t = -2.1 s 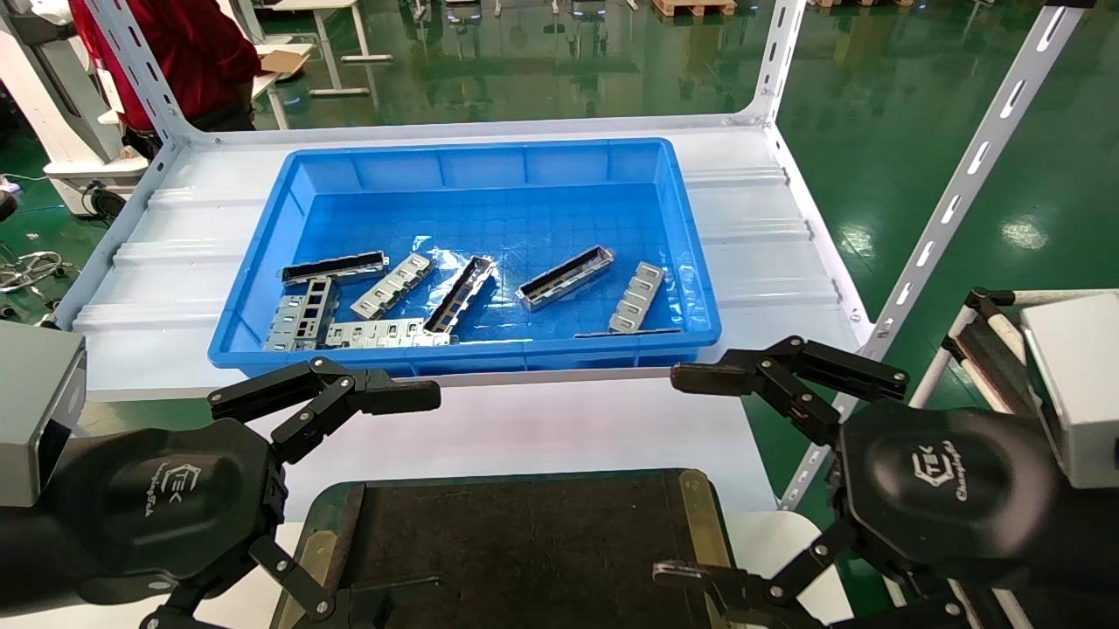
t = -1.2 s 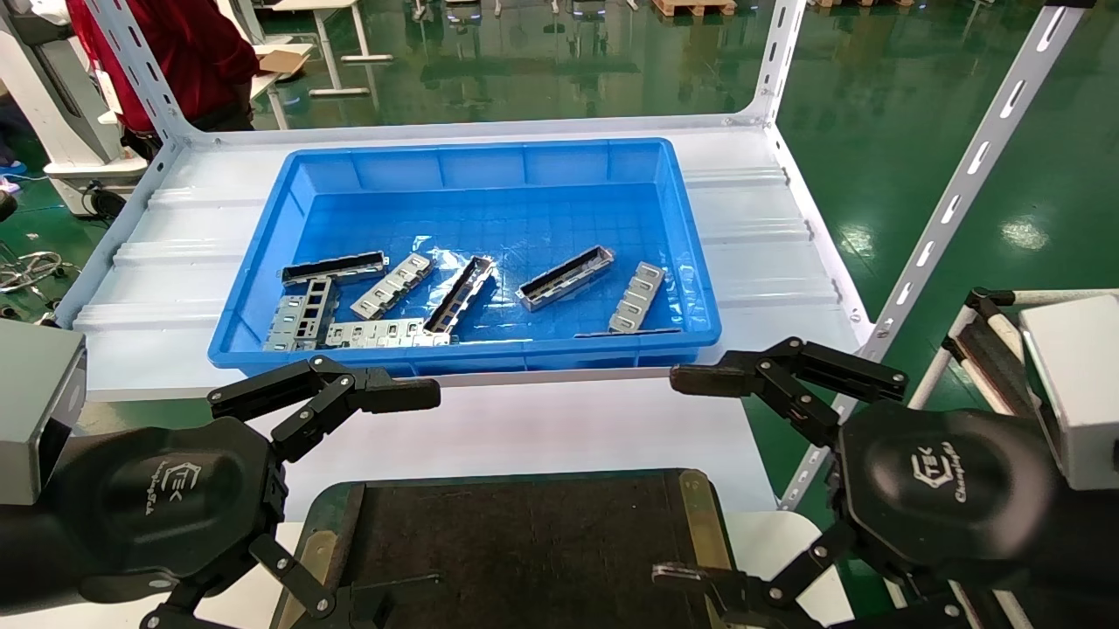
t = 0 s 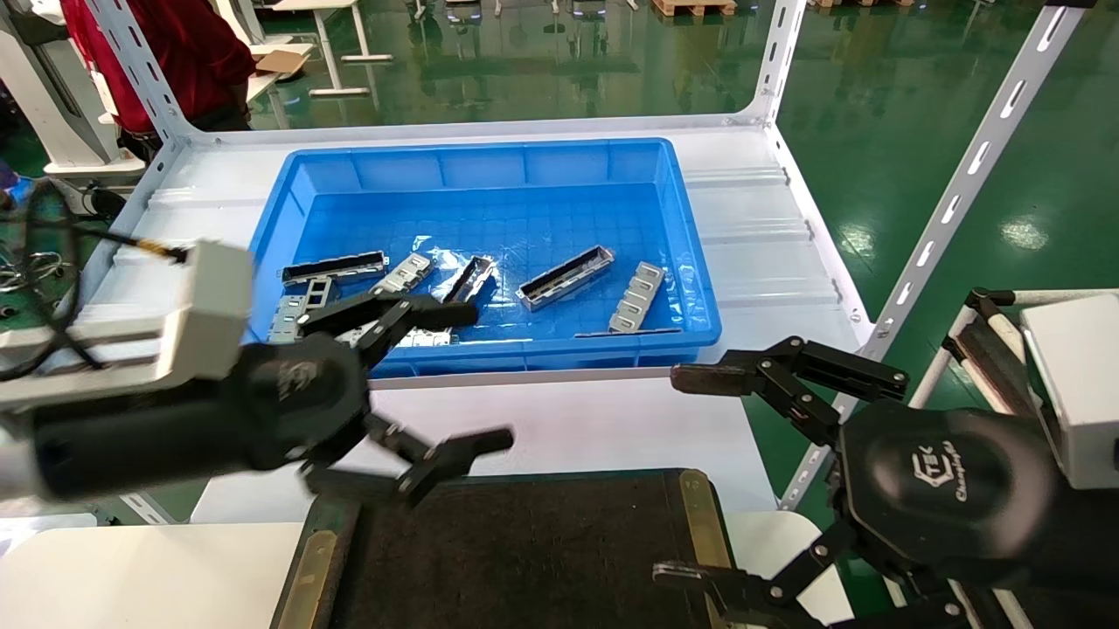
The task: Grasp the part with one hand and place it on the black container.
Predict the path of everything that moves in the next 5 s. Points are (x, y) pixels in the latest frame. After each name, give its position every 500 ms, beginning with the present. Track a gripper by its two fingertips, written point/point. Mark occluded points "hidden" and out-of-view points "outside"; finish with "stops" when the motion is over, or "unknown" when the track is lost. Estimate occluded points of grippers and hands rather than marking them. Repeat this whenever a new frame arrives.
slotted metal bracket: (566, 276) (566, 276) (566, 276) (566, 276) (566, 276) (566, 276) (565, 275) (559, 261) (541, 201) (569, 233) (589, 376)
robot's left gripper: (471, 410)/(446, 310) (533, 314)/(498, 242) (569, 262)/(525, 211) (565, 270)/(521, 227) (557, 281)/(511, 243) (556, 289)/(515, 256) (546, 289)/(519, 269) (537, 273)/(524, 265) (522, 220)/(509, 213) (542, 240)/(531, 228) (537, 367)/(531, 350)
robot's right gripper: (690, 593)/(689, 387) (690, 593)/(689, 387) (690, 593)/(689, 387) (690, 593)/(689, 387) (690, 593)/(689, 387) (679, 576)/(680, 396) (659, 531)/(661, 425) (650, 490)/(651, 458) (650, 479)/(650, 469) stops

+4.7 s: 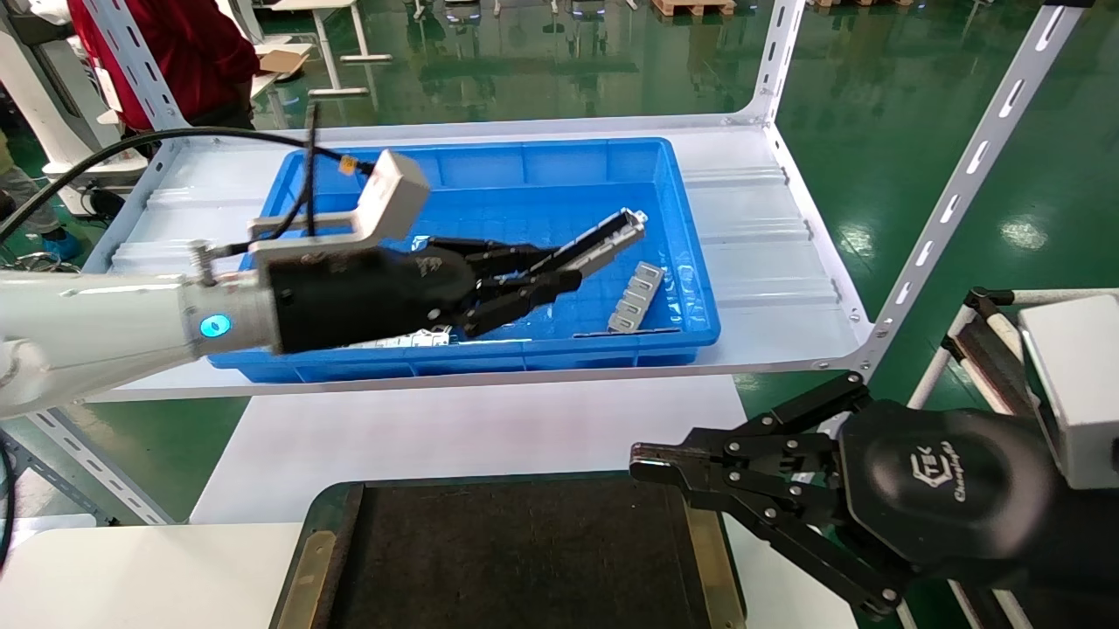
slotted metal bracket: (582, 255) (593, 456) (575, 603) (549, 564) (539, 535) (539, 533) (540, 531) (542, 534) stops
robot's left gripper: (541, 272)/(531, 259) (539, 457)/(533, 437) (541, 604)/(531, 587) (527, 574)/(513, 567) (519, 544)/(505, 543) (521, 540)/(507, 541) (521, 543)/(507, 545) (521, 551)/(507, 552) (523, 552)/(506, 553) (522, 548)/(489, 549) (507, 565)/(458, 551)
robot's right gripper: (650, 479)/(650, 469) (650, 479)/(650, 469) (650, 479)/(650, 469) (650, 479)/(650, 469) (650, 479)/(650, 469) (650, 479)/(650, 469) (650, 479)/(650, 469) (650, 479)/(650, 469) (650, 486)/(650, 462) (655, 520)/(658, 433) (675, 569)/(677, 400)

